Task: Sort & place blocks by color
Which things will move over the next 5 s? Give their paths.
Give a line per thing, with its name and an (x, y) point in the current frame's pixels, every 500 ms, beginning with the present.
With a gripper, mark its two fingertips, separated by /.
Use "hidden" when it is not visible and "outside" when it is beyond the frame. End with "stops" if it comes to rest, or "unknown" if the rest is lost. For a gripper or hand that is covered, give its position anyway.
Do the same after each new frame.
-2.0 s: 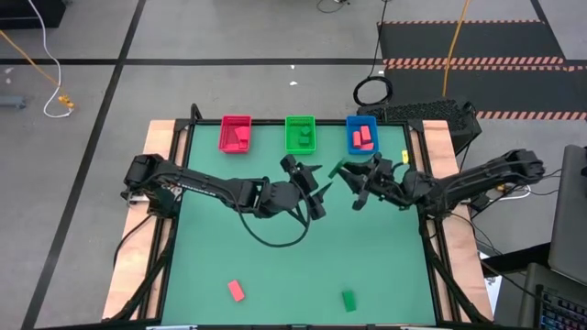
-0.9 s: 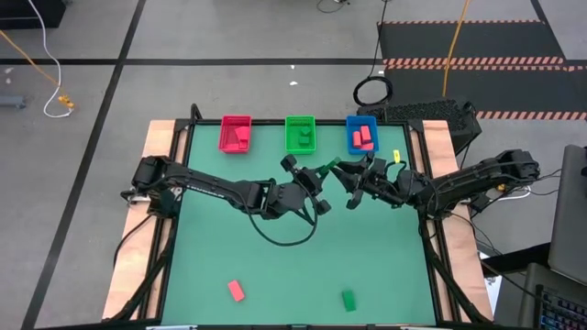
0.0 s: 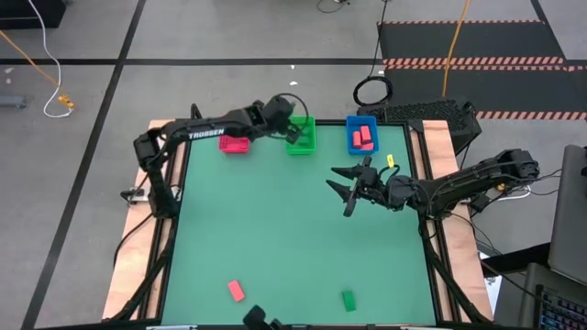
robot's left gripper: (285, 119)/(287, 121) (292, 128)/(294, 130) (293, 129)/(303, 138) (301, 171)/(304, 184) (268, 244)/(271, 257) (249, 289)/(243, 302) (236, 277)/(227, 286) (241, 281)/(231, 289) (238, 280)/(229, 288) (241, 287)/(231, 295) (245, 284)/(239, 289)
robot's right gripper: (327, 180)/(332, 170) (327, 181)/(332, 171) (325, 194)/(328, 183) (339, 238)/(335, 227) (338, 237)/(334, 225) stops

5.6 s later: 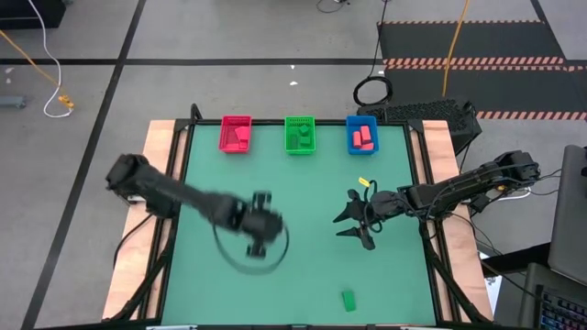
robot's left gripper: (274, 223)/(274, 232) (282, 159)/(284, 166) (315, 161)/(316, 168) (322, 164)/(323, 172) (325, 166)/(325, 174) (325, 167)/(325, 175) (325, 166)/(326, 174) (324, 163)/(325, 175) (306, 134)/(319, 156) (309, 154)/(322, 174) (308, 160)/(322, 179)
robot's right gripper: (336, 233)/(333, 221) (344, 161)/(352, 152) (328, 174)/(329, 162) (323, 170)/(325, 157) (321, 169)/(323, 155) (321, 169)/(323, 157) (321, 168)/(323, 159) (322, 169)/(323, 160) (341, 143)/(347, 138) (359, 130)/(366, 126) (358, 131)/(368, 126)

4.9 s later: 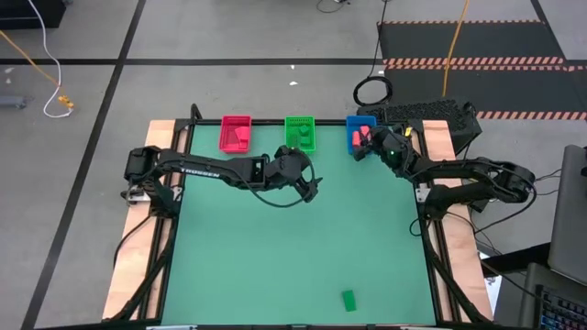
robot's left gripper: (308, 159)/(322, 178) (310, 161)/(323, 180) (311, 163)/(323, 184) (309, 168)/(318, 191) (308, 179)/(312, 204) (307, 207)/(304, 232) (303, 229)/(295, 254) (300, 226)/(293, 251) stops
robot's right gripper: (359, 130)/(368, 125) (340, 152)/(348, 143) (338, 219)/(337, 210) (332, 236)/(333, 226) (324, 274)/(329, 265) (322, 297)/(335, 295) (334, 307)/(349, 307) (342, 293)/(356, 291) (343, 291)/(355, 289) (346, 295)/(356, 292) (348, 293)/(358, 291)

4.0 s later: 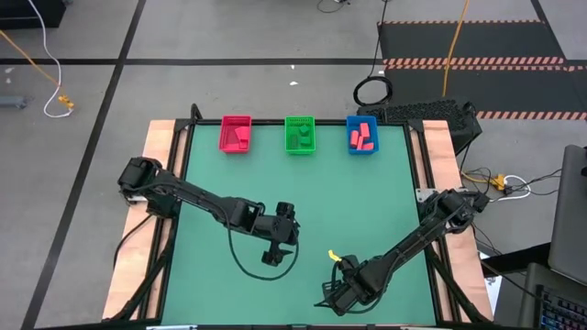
robot's left gripper: (299, 227)/(292, 252) (298, 227)/(292, 252) (298, 227)/(291, 251) (297, 227)/(290, 251) (297, 227)/(290, 251) (283, 201)/(281, 224) (267, 191)/(271, 214) (268, 198)/(273, 222) (269, 191)/(276, 215) (271, 181)/(277, 207) (281, 172)/(287, 197)
robot's right gripper: (343, 291)/(355, 289) (346, 295)/(356, 292) (348, 293)/(358, 291) (348, 295)/(356, 294) (329, 284)/(337, 282) (319, 221)/(326, 216) (300, 158)/(306, 152) (299, 129)/(304, 125) (297, 131)/(305, 123) (295, 147)/(300, 134) (318, 191)/(322, 179)

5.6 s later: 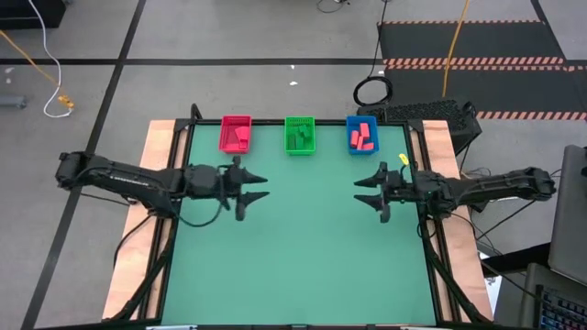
robot's left gripper: (269, 180)/(270, 192) (243, 190)/(243, 190) (235, 198)/(235, 198) (235, 205)/(235, 205) stops
robot's right gripper: (354, 195)/(354, 184) (361, 194)/(361, 194) (363, 200)/(363, 200) (365, 202)/(365, 202) (368, 203)/(368, 203) stops

